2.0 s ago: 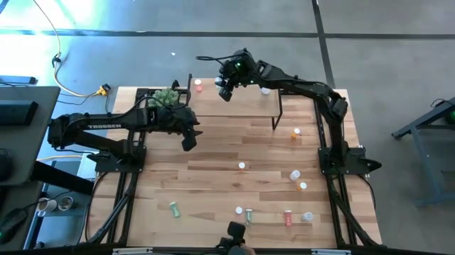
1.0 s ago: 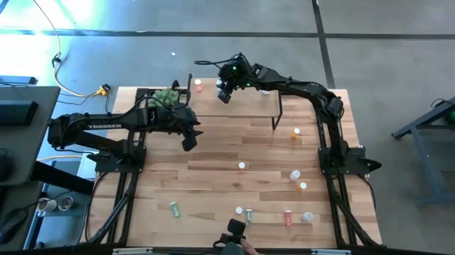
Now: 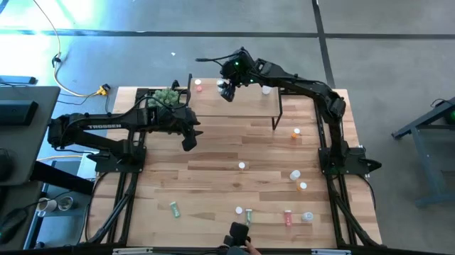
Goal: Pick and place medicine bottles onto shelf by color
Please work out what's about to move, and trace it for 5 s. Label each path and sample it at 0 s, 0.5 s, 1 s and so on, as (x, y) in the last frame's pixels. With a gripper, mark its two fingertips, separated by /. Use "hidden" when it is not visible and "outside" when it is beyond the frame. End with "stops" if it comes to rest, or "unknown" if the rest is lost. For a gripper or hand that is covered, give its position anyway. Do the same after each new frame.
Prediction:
robot's left gripper: (200, 124)/(202, 132) (199, 125)/(202, 133) (199, 125)/(201, 133) (200, 124)/(202, 132) (214, 136)/(215, 144) (224, 157)/(223, 166) (231, 166)/(231, 175) (235, 165)/(236, 173) (239, 164)/(240, 172) stops
robot's right gripper: (219, 87)/(222, 79) (230, 100)/(232, 92) (248, 117)/(249, 108) (265, 132)/(268, 124) (271, 129)/(275, 122) stops

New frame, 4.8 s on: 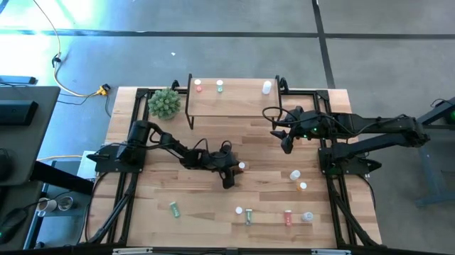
orange medicine bottle with white cap: (242, 166) (242, 166) (238, 154) (235, 142) (231, 134) (230, 132) (230, 131) (231, 131) stops
robot's left gripper: (242, 165)/(243, 171) (242, 166)/(243, 170) (244, 158)/(244, 162) (236, 143)/(236, 148) (232, 133)/(233, 137) (229, 132)/(230, 136) (229, 132)/(230, 136) (230, 131)/(231, 135) stops
robot's right gripper: (270, 132)/(274, 124) (269, 131)/(272, 124) (264, 134)/(266, 126) (251, 124)/(253, 114) (246, 100)/(250, 90) (235, 116)/(236, 106) (229, 130)/(229, 121) (228, 134)/(228, 125) stops

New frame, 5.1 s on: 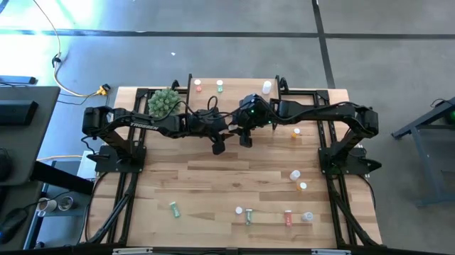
orange medicine bottle with white cap: (232, 129) (238, 111) (243, 94) (246, 80) (245, 84) (243, 87) stops
black handheld camera: hidden hidden hidden (276, 241) (272, 239) (267, 237) (268, 237) (268, 237) (269, 237) (272, 241) (276, 244)
robot's left gripper: (232, 128)/(234, 134) (228, 124)/(231, 133) (219, 114)/(223, 123) (216, 114)/(219, 124) stops
robot's right gripper: (229, 132)/(229, 127) (232, 123)/(232, 118) (233, 95)/(235, 90) (244, 76)/(247, 72) (241, 85)/(243, 81) (240, 87)/(243, 83) (240, 87)/(243, 84) (240, 87)/(243, 84) (241, 88)/(243, 84) (241, 89)/(245, 83) (240, 84)/(245, 78)

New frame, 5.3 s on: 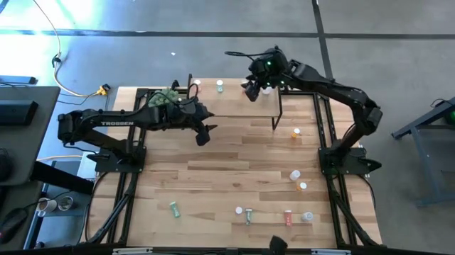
robot's left gripper: (214, 116)/(217, 126) (211, 125)/(213, 136) (210, 127)/(213, 137) (212, 133)/(214, 144) (212, 148)/(213, 158) (209, 166)/(209, 177) (206, 173)/(206, 184) stops
robot's right gripper: (241, 86)/(246, 80) (251, 120)/(253, 112) (265, 148)/(268, 140) (281, 157)/(286, 150) (290, 159)/(296, 153) (293, 161)/(299, 155) (298, 169)/(304, 162) (302, 176)/(306, 169) (299, 178)/(304, 172) (297, 175)/(302, 169) (294, 177)/(300, 171)

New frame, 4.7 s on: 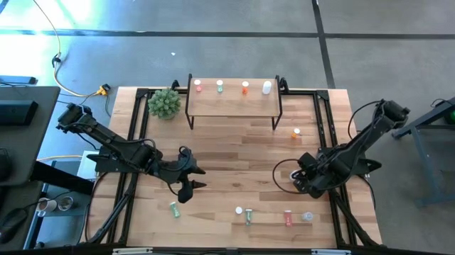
white medicine bottle: (294, 175) (294, 175) (294, 176) (291, 177) (274, 173) (264, 143) (271, 107) (273, 95) (269, 99) stops
robot's left gripper: (205, 174)/(206, 185) (205, 174)/(206, 185) (205, 174)/(206, 185) (205, 172)/(206, 183) (207, 157)/(210, 168) (208, 145)/(212, 156) (210, 134)/(214, 144) (211, 122)/(215, 132) (209, 114)/(213, 123) stops
robot's right gripper: (296, 176)/(302, 170) (293, 177)/(299, 172) (291, 178)/(296, 173) (289, 182)/(293, 178) (274, 176)/(278, 172) (264, 142)/(268, 138) (271, 103)/(276, 100) (270, 98)/(274, 95) (267, 100)/(271, 97) stops

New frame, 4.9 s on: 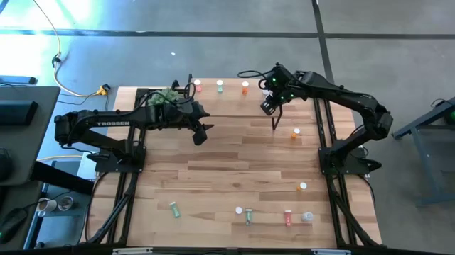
robot's left gripper: (210, 116)/(213, 125) (210, 116)/(213, 125) (210, 116)/(213, 125) (209, 115)/(212, 125) (206, 121)/(208, 131) (201, 143)/(202, 153) (190, 165)/(192, 175) (180, 186)/(184, 195) (176, 205)/(182, 212) (171, 214)/(178, 219) (170, 208)/(178, 212)
robot's right gripper: (267, 102)/(271, 98) (267, 102)/(272, 97) (264, 100)/(269, 95) (262, 97)/(267, 93) (257, 103)/(261, 97) (250, 122)/(253, 115) (247, 145)/(250, 137) (249, 159)/(252, 151) (250, 163)/(253, 155) stops

